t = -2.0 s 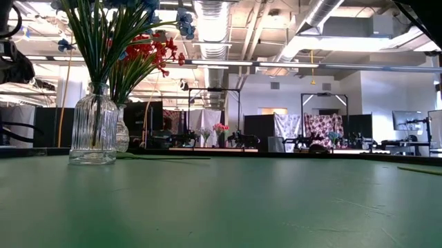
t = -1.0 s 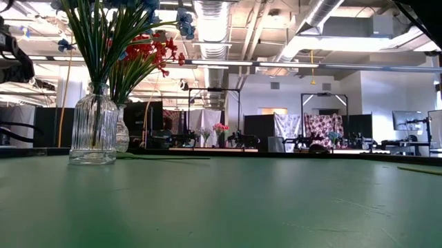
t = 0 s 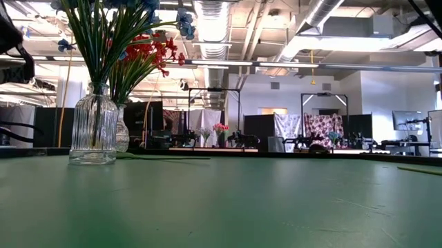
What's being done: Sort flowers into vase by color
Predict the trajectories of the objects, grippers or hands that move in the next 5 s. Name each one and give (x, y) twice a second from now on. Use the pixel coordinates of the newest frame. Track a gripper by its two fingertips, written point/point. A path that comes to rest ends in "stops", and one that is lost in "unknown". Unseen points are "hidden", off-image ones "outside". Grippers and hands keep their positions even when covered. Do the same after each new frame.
flower with long green leafy stem: (432, 172) (432, 172) (432, 172) (432, 172) (428, 172) (374, 89) (318, 41) hidden hidden hidden hidden
robot's left gripper: outside outside outside outside outside outside outside outside (30, 28)/(1, 11) stops

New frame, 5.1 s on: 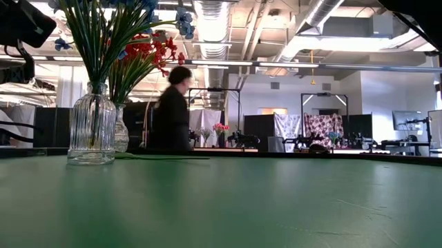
yellow tulip: (146, 157) (146, 157) (146, 157) (146, 157) (146, 157) (146, 157) (146, 157) (146, 157) (146, 157) (157, 153) (168, 149)
robot's right gripper: outside outside outside outside outside (215, 11)/(217, 24) (225, 89)/(230, 96) (200, 136)/(208, 141) (192, 166)/(202, 166) (202, 170)/(203, 170) (204, 156)/(205, 156)

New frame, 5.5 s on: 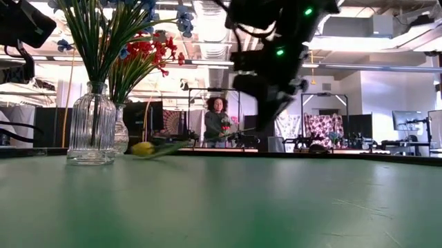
yellow tulip: (180, 145) (226, 112) hidden hidden hidden hidden hidden hidden hidden hidden hidden
robot's left gripper: (29, 28)/(1, 11) outside outside outside outside outside outside outside outside outside outside
robot's right gripper: (256, 132)/(256, 131) (302, 115)/(302, 115) (301, 48)/(301, 49) outside outside outside outside outside outside outside outside

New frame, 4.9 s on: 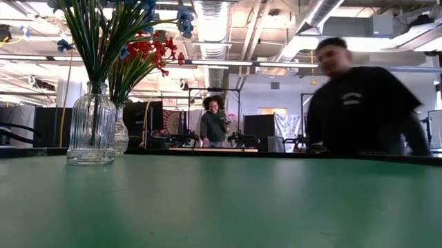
robot's left gripper: outside outside outside outside outside outside outside outside outside (13, 38)/outside (64, 42)/(57, 35)
robot's right gripper: outside outside outside outside outside outside outside outside outside outside/(216, 8) (245, 20)/(252, 37)

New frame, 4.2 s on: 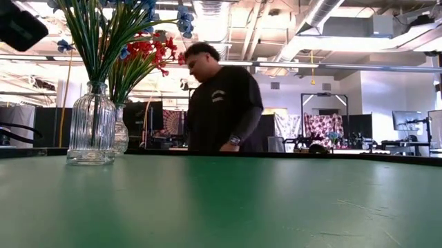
robot's left gripper: outside (36, 42)/(24, 34) (72, 52)/(68, 47) (92, 47)/(92, 46) (92, 59)/(92, 59) (95, 67)/(95, 67) (87, 61)/(87, 61) (91, 76)/(91, 76) (94, 67)/(94, 67) (94, 79)/(94, 79) (95, 73)/(95, 73)
robot's right gripper: outside (226, 7)/(235, 25) (255, 26)/(260, 43) (266, 20)/(268, 39) (266, 24)/(268, 39) (265, 35)/(266, 40) (274, 46)/(274, 47) (282, 60)/(282, 60) (298, 81)/(298, 82) (298, 83)/(298, 83) (312, 89)/(312, 89)

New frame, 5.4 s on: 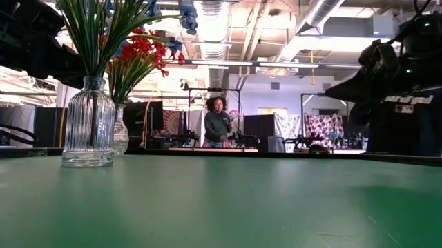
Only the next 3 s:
robot's left gripper: (94, 69)/(94, 69) (96, 69)/(96, 69) (105, 74)/(105, 74) stops
robot's right gripper: (324, 96)/(324, 96) (334, 95)/(334, 95) stops

